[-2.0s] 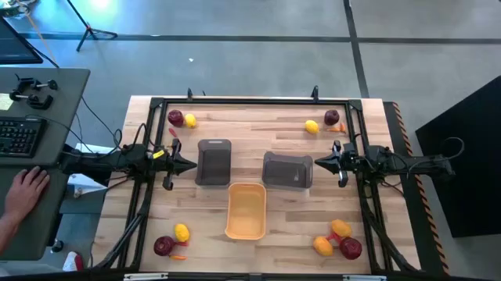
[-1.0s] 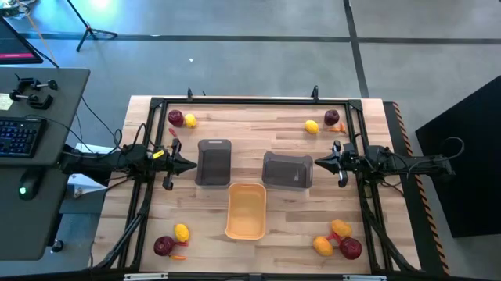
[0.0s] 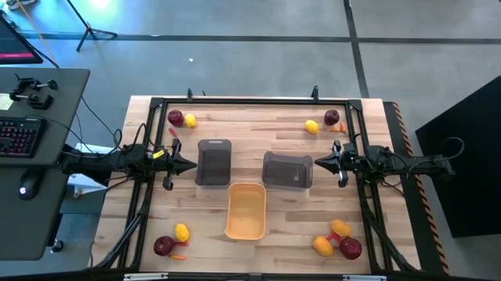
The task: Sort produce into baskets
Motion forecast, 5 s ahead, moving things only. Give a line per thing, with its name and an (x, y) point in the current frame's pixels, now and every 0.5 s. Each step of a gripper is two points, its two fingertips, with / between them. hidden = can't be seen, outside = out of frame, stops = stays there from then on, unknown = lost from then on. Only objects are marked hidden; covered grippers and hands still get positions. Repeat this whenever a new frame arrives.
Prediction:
yellow lemon: (312, 126) (312, 126) (312, 126) (312, 126) (312, 126) (312, 126) (312, 127) (304, 145) (295, 162) (294, 164) (296, 168)
robot's right gripper: (315, 162)/(315, 162) (315, 162)/(315, 162) (319, 150)/(319, 150) (325, 120)/(325, 120) (305, 119)/(319, 114) (303, 128)/(317, 119) (305, 132)/(315, 124) (297, 126)/(301, 123) (294, 170)/(296, 161) (296, 172)/(298, 163) (297, 177)/(301, 168)

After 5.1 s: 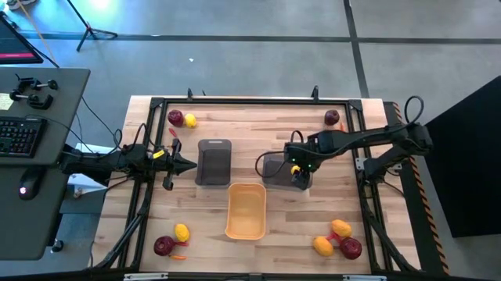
yellow lemon: (297, 169) (297, 169) (290, 172) (278, 177) stops
robot's right gripper: (297, 178)/(302, 170) (297, 178)/(301, 169) (296, 180)/(301, 166) (303, 190)/(311, 178) (333, 225)/(341, 211) (337, 230)/(345, 216) (337, 231)/(345, 217) (334, 219)/(338, 213) (290, 173)/(297, 168) (281, 168)/(287, 162) (283, 172)/(291, 166)

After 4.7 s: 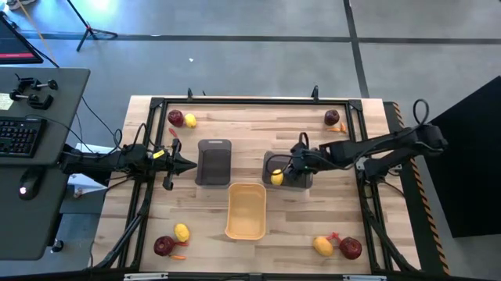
yellow lemon: (277, 177) (275, 176) (274, 176) (274, 176) (274, 176) (273, 176) (271, 177) (268, 178) (262, 177) stops
orange mango: hidden hidden (293, 169) (294, 168) (295, 167) (295, 166) (292, 165) (289, 163) (281, 162) stops
gray plastic basket: (287, 171) (287, 171) (287, 171) (287, 171) (287, 171) (287, 171) (283, 171) (279, 171) (272, 169) stops
robot's left gripper: (197, 166)/(197, 166) (197, 166)/(197, 166) (197, 166)/(197, 166) (195, 161)/(195, 161) (173, 129)/(173, 129) (187, 121)/(194, 127) (187, 117)/(198, 118) (187, 112)/(199, 113) (184, 112)/(195, 113) (186, 117)/(197, 118) (187, 121)/(198, 122)
robot's right gripper: (286, 171)/(292, 166) (280, 172)/(290, 165) (277, 171)/(286, 161) (290, 191)/(300, 181) (299, 191)/(311, 183) (308, 184)/(319, 174) (311, 185)/(318, 174) (297, 180)/(303, 168) (301, 165)/(309, 152) (310, 156)/(320, 145) (307, 155)/(317, 144)

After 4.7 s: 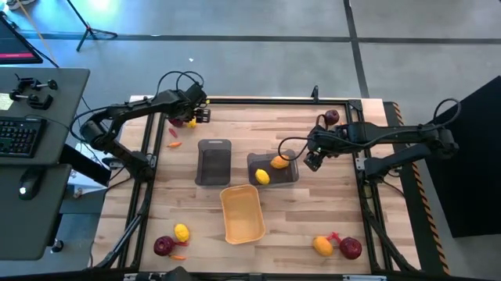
yellow lemon: (190, 121) (191, 120) (192, 119) (193, 119) hidden hidden hidden (264, 162) (261, 165) stops
robot's left gripper: (186, 117)/(197, 118) (187, 120)/(198, 121) (186, 116)/(197, 115) (186, 117)/(197, 116) (191, 118)/(202, 116) (201, 111)/(206, 111) (244, 154)/(248, 157) (265, 161)/(270, 168) (260, 156)/(267, 165) (226, 201)/(225, 214) (194, 229)/(184, 240)
robot's right gripper: (308, 156)/(319, 144) (307, 155)/(317, 144) (304, 155)/(314, 144) (304, 155)/(314, 144) (304, 155)/(314, 144) (314, 153)/(325, 142) (329, 143)/(341, 134) (327, 144)/(339, 134) (328, 145)/(339, 135) (316, 149)/(325, 139) (311, 149)/(320, 141)

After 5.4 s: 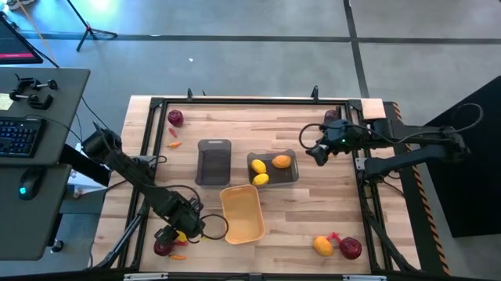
yellow lemon: (181, 233) (181, 233) (181, 233) (181, 233) (182, 233) (182, 233) (182, 232) (186, 229) (200, 218) (258, 160) (268, 159)
robot's left gripper: (188, 223)/(178, 234) (189, 223)/(180, 234) (189, 223)/(180, 234) (195, 215)/(185, 229) (192, 217)/(182, 231) (189, 221)/(179, 236) (188, 223)/(178, 237) (188, 222)/(179, 236) (199, 214)/(197, 221) (258, 157)/(259, 165) (272, 155)/(275, 163)
robot's right gripper: (306, 152)/(316, 143) (304, 155)/(313, 145) (304, 155)/(313, 145) (304, 155)/(313, 145) (304, 155)/(313, 145) (304, 155)/(313, 145) (304, 155)/(313, 144) (304, 155)/(313, 144) (316, 154)/(324, 144) (319, 148)/(328, 138) (319, 147)/(328, 138)

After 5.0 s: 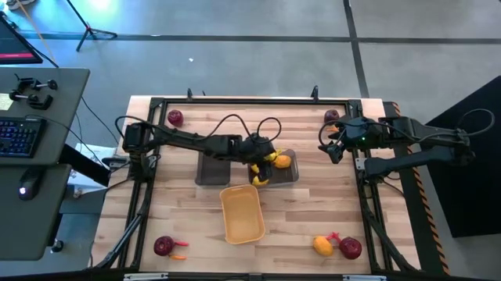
yellow lemon: (268, 159) (279, 176) (283, 176) stops
orange mango: (323, 246) (323, 246) (323, 246) (323, 246) (323, 246) (316, 235) (297, 205) (279, 174) (272, 163) (271, 167) (271, 169)
robot's left gripper: (272, 155)/(275, 163) (278, 156)/(282, 169) (268, 159)/(268, 175) (261, 167)/(261, 182) (260, 168)/(261, 183) (251, 166)/(252, 181) (232, 142)/(234, 158) (227, 152)/(230, 169) stops
robot's right gripper: (319, 147)/(328, 138) (319, 146)/(329, 137) (314, 180)/(322, 172) (325, 245)/(333, 231) (319, 252)/(328, 239) (319, 252)/(327, 240) (310, 223)/(314, 215) (272, 169)/(276, 162) (269, 172)/(273, 162) (269, 174)/(275, 162) (278, 179)/(287, 165)

